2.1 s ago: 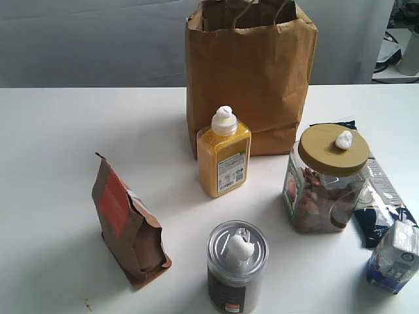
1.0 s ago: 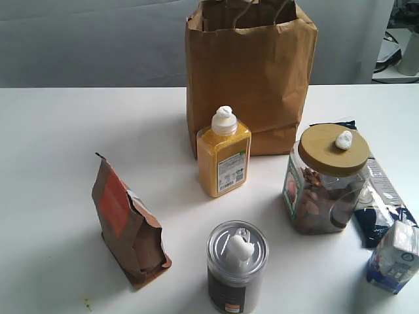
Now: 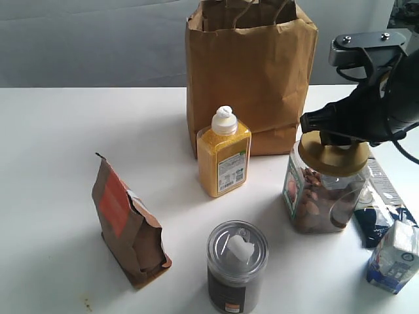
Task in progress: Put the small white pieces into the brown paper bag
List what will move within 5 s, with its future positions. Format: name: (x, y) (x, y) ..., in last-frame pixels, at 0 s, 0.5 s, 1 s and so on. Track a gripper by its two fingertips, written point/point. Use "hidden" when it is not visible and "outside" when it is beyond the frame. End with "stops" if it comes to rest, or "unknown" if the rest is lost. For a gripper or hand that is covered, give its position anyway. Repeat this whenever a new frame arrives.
small white piece: (344, 140) (342, 119) hidden hidden hidden hidden hidden hidden hidden hidden hidden
robot's right gripper: (321, 141)/(355, 137) (334, 129)/(340, 129) (340, 16)/(344, 16) outside outside outside outside (350, 33)/(350, 33) (212, 91)/(244, 85) (203, 103)/(240, 97) (206, 112)/(234, 106)

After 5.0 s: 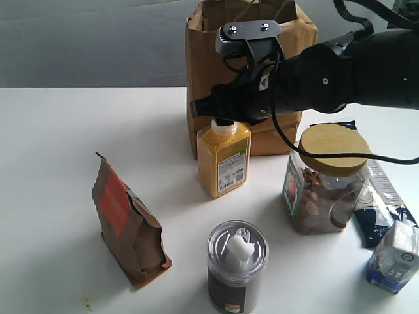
robot's right gripper: (206, 112)/(234, 106) (219, 109)/(221, 109) (223, 70)/(225, 69) outside outside outside outside (207, 9)/(207, 9) (212, 119)/(230, 112) (220, 229)/(258, 208) (220, 257)/(256, 237)

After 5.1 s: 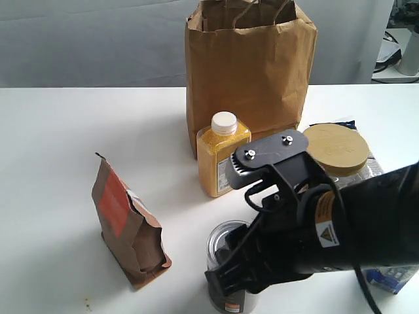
robot's right gripper: (218, 261)/(253, 241) (221, 250)/(227, 245) (213, 160)/(219, 157) outside outside outside outside outside outside outside outside

